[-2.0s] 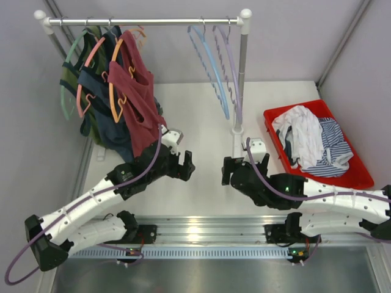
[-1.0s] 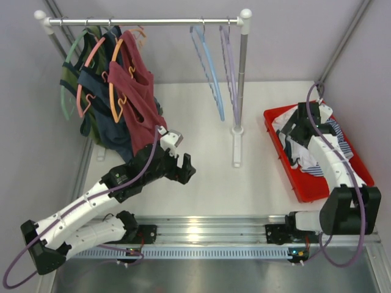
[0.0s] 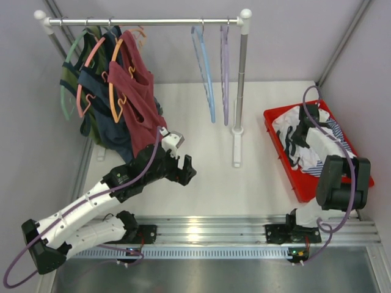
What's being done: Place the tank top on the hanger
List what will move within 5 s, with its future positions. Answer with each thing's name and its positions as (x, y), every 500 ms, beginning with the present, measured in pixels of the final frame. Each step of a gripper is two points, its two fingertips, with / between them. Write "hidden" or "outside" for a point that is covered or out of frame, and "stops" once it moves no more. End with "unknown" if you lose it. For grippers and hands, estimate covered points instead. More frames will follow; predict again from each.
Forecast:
white tank top with navy trim: (299, 136) (302, 128) (299, 111) (236, 148) (233, 162) (231, 177) (231, 178) (230, 174) stops
robot's left gripper: (178, 163)/(195, 172) (177, 162)/(195, 172) (177, 161)/(194, 170) (178, 162)/(195, 170) (178, 175)/(195, 180) (184, 197)/(199, 201) (193, 204)/(207, 208) (199, 200)/(213, 203) (208, 202)/(221, 207) (220, 204)/(233, 210) (230, 203)/(240, 208)
robot's right gripper: (298, 144)/(299, 144) (318, 108)/(319, 109) (309, 85)/(309, 85) (245, 123)/(246, 123) (262, 154)/(272, 160) (229, 192)/(239, 189) (230, 196)/(231, 195) (239, 173)/(240, 173) (247, 157)/(247, 157) (247, 155)/(248, 154) (247, 151)/(248, 151)

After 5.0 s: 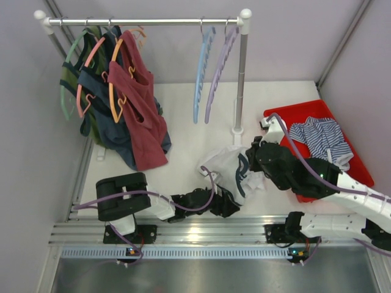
white tank top with navy trim: (231, 172) (231, 172) (231, 172) (231, 168) (222, 155) (210, 145) (211, 191) stops
robot's left gripper: (230, 203)/(240, 208) (233, 199)/(242, 204) (235, 197)/(240, 200) (222, 183)/(222, 183) (175, 137)/(175, 137) (156, 105)/(156, 105) (181, 177)/(181, 177) (175, 165)/(175, 165) (178, 162)/(178, 162) (179, 163)/(179, 163) (172, 161)/(182, 160)
robot's right gripper: (247, 151)/(248, 151) (246, 151)/(246, 151) (245, 150)/(245, 150) (250, 145)/(251, 145) (264, 119)/(265, 119) (273, 87)/(273, 87) (253, 168)/(253, 168) (243, 164)/(243, 164) (238, 158)/(243, 158) (227, 179)/(230, 179) (240, 166)/(244, 166)

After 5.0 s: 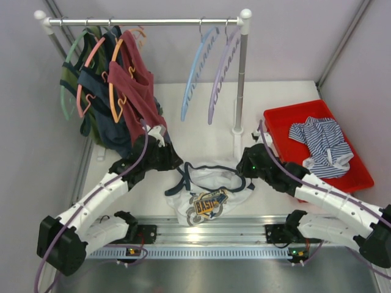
light blue hanger: (198, 69) (201, 69) (200, 69) (198, 68) (199, 67) (200, 66) (199, 62) (189, 63) (173, 84) (162, 128) (167, 165)
robot's left gripper: (174, 162)/(182, 161) (150, 134)/(170, 133) (160, 61)/(181, 64) (178, 60)/(197, 65) (185, 62)/(196, 66) (191, 67)/(193, 67) (190, 64)/(192, 65) (179, 62)/(181, 62) (161, 84)/(164, 84) (152, 131)/(154, 132) (154, 166)/(155, 167)
robot's right gripper: (237, 167)/(242, 167) (247, 165)/(251, 166) (246, 164)/(251, 164) (246, 164)/(250, 164) (246, 164)/(250, 164) (247, 164)/(250, 164) (247, 164)/(250, 164) (248, 164)/(250, 164) (249, 163)/(252, 163) (250, 169)/(252, 169) (250, 177)/(252, 176)

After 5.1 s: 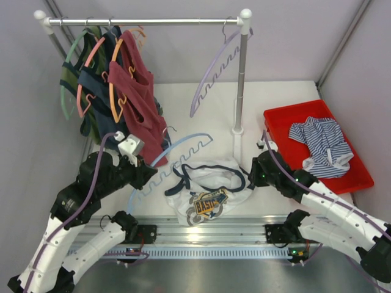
light blue hanger: (168, 169) (179, 179) (186, 184) (190, 183) (197, 179) (203, 177) (211, 174) (223, 171) (229, 171) stops
lavender hanger: (219, 68) (219, 69) (220, 70) (222, 70) (225, 70) (225, 70) (229, 69) stops
robot's left gripper: (155, 168)/(157, 169) (164, 178)/(166, 180) (170, 184)/(171, 186) (174, 183)/(175, 185) (183, 180)/(184, 182) (189, 180)/(189, 182) (197, 177)/(198, 178) (208, 170)/(208, 172) (214, 173)/(214, 175) stops
robot's right gripper: (249, 177)/(252, 177) (240, 181)/(245, 179) (242, 180)/(246, 179) (242, 174)/(243, 174) (241, 171)/(242, 171) (241, 166)/(242, 166) (241, 166)/(241, 166) (241, 165)/(242, 165) (239, 165)/(245, 164) (231, 162)/(239, 159) (232, 161)/(233, 161)

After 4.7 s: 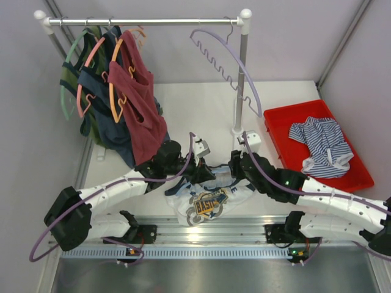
white tank top with navy trim: (210, 192) (210, 192) (210, 193) (210, 193) (210, 192) (211, 191) (211, 190) (211, 188) (211, 186) stops
light blue hanger: (230, 172) (229, 176) (229, 178) (230, 178) (232, 174) (235, 169) (236, 165) (235, 162) (234, 161) (231, 158) (219, 155)
robot's left gripper: (215, 176)/(216, 177) (211, 167)/(216, 176) (185, 153)/(198, 157) (179, 167)/(189, 169) (186, 170)/(186, 170) (185, 168)/(185, 168) (180, 170)/(180, 170) (178, 162)/(178, 162) (187, 157)/(187, 157) (194, 147)/(194, 147) (198, 145)/(198, 145)
robot's right gripper: (229, 162)/(237, 160) (232, 162)/(233, 162) (234, 164)/(235, 164) (236, 163)/(236, 163) (237, 162)/(238, 162) (244, 154)/(244, 154) (243, 151)/(244, 150) (244, 148)/(245, 148) (244, 146)/(245, 146) (241, 145)/(241, 145) (227, 141)/(228, 141)

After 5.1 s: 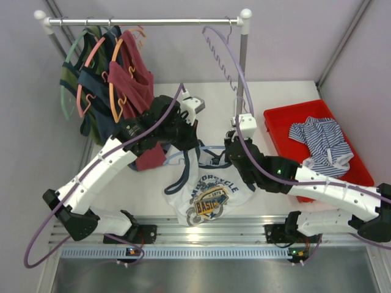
white tank top with navy trim: (210, 184) (209, 185) (209, 185) (209, 187) (210, 187) (208, 183) (192, 166) (184, 138) (180, 117) (175, 110) (170, 108)
light blue hanger: (217, 155) (217, 155) (217, 157) (218, 160) (217, 162) (199, 162) (175, 136) (166, 104) (161, 82) (152, 72) (147, 69)
robot's left gripper: (198, 145)/(198, 145) (189, 137)/(198, 145) (194, 149)/(200, 160) (199, 159)/(202, 166) (203, 166)/(203, 168) (188, 167)/(190, 169) (164, 154)/(166, 155) (159, 102)/(162, 103) (151, 79)/(154, 80) (142, 70)/(145, 71) (137, 73)/(140, 73)
robot's right gripper: (226, 141)/(227, 141) (231, 139)/(232, 139) (231, 142)/(231, 142) (232, 143)/(232, 143) (231, 144)/(233, 143) (226, 144)/(242, 139) (237, 137)/(259, 132) (237, 128)/(260, 123) (239, 128)/(262, 122) (236, 129)/(260, 122) (235, 129)/(258, 122)

